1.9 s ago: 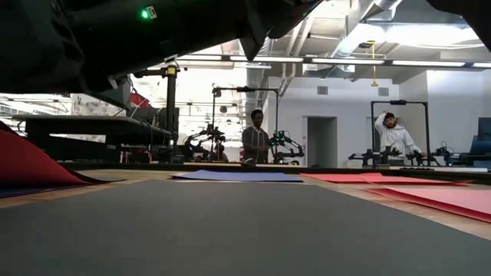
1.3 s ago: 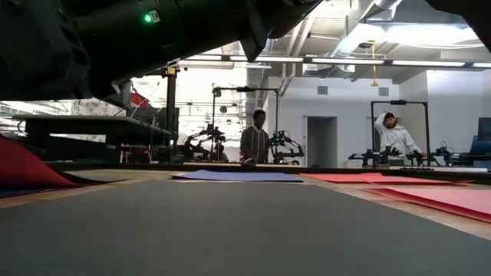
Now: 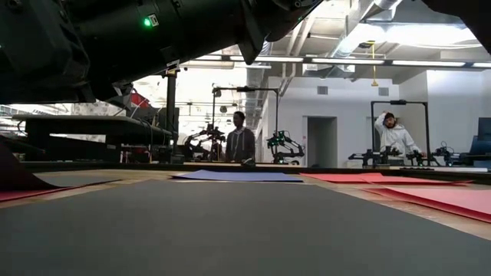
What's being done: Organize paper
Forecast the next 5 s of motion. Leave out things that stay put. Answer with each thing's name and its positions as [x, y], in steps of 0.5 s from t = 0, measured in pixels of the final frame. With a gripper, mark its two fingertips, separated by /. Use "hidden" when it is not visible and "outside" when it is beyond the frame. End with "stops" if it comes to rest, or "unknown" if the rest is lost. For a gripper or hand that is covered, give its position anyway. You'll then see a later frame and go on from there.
black paper sheet: [31, 173] [31, 169] [29, 163] [32, 147] [33, 146] [34, 144] [35, 142] [38, 140] [43, 133] [61, 110] [85, 98]

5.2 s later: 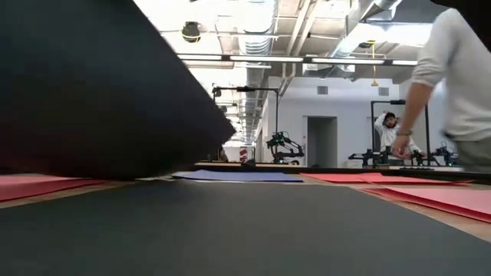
black paper sheet: [95, 97] [152, 74] [208, 51] [251, 33] [243, 36] [240, 36] [257, 23] [259, 22] [260, 20] [259, 21] [256, 23]
robot's left gripper: outside outside outside [60, 0]/outside outside outside [26, 38]/outside outside outside outside outside

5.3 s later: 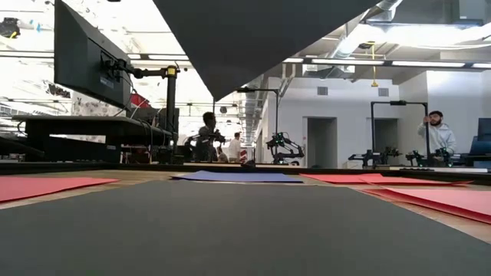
black paper sheet: [255, 25] [226, 32] [198, 86] [198, 87] [196, 88] [196, 89] [196, 90] [211, 90] [249, 89] [287, 88] [234, 96]
robot's right gripper: outside outside outside outside outside outside/[337, 13] outside/[283, 3] outside outside outside [336, 77]/[336, 77]

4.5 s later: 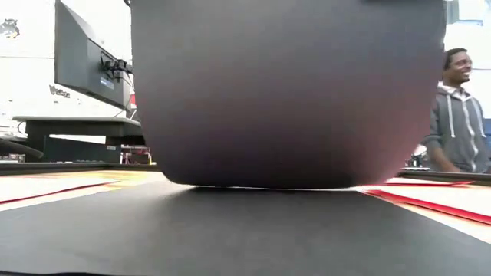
black paper sheet: [287, 88] [234, 96] [247, 109] [276, 134] [321, 181] [257, 215] [257, 215] [253, 215] [246, 215] [239, 215] [236, 215]
robot's left gripper: outside outside outside outside [170, 50]/[170, 50] [163, 78]/[163, 78] [124, 146]/[124, 146] [112, 168]/[112, 168] [102, 197]/[102, 197] [102, 197]/[102, 197] [98, 198]/[98, 198]
robot's right gripper: outside [336, 77]/[336, 77] [378, 68]/[378, 68] [426, 67]/[377, 84] outside/[427, 82] outside [428, 167]/[426, 167] [379, 199]/[379, 199] [353, 210]/[353, 210] [324, 199]/[324, 199] [323, 172]/[323, 172]

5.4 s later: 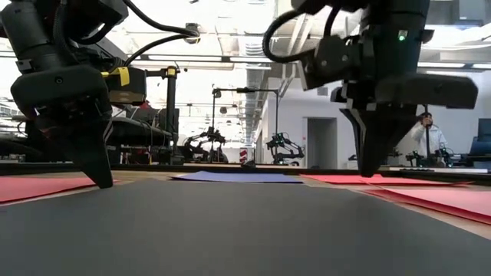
robot's left gripper: [97, 199]/[97, 199] [97, 199]/[97, 199] [96, 201]/[96, 201] [104, 201]/[104, 201] [120, 196]/[120, 196] [116, 198]/[116, 198] [112, 199]/[112, 199] [123, 153]/[123, 153] [180, 157]/[180, 157] [182, 183]/[182, 183] [178, 186]/[178, 186]
robot's right gripper: [369, 173]/[369, 173] [374, 195]/[374, 195] [358, 202]/[358, 202] [336, 200]/[336, 200] [326, 198]/[326, 198] [342, 198]/[342, 198] [358, 195]/[358, 195] [369, 165]/[369, 165] [474, 60]/[474, 60] outside [399, 143]/[399, 143]

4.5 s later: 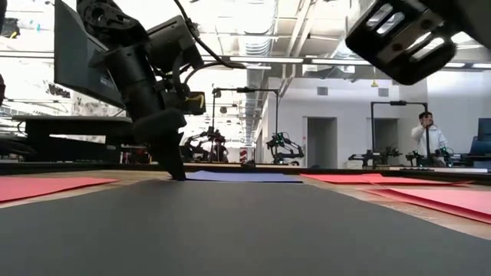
robot's left gripper: [182, 183]/[182, 183] [178, 186]/[178, 186] [158, 78]/[158, 78] outside outside outside outside outside outside outside outside
robot's right gripper: outside [399, 143]/[399, 143] [263, 132]/[263, 132] [254, 148]/[254, 148] [248, 179]/[248, 179] [245, 180]/[245, 180] [244, 175]/[244, 175] [243, 174]/[243, 174] [242, 175]/[242, 175] stops

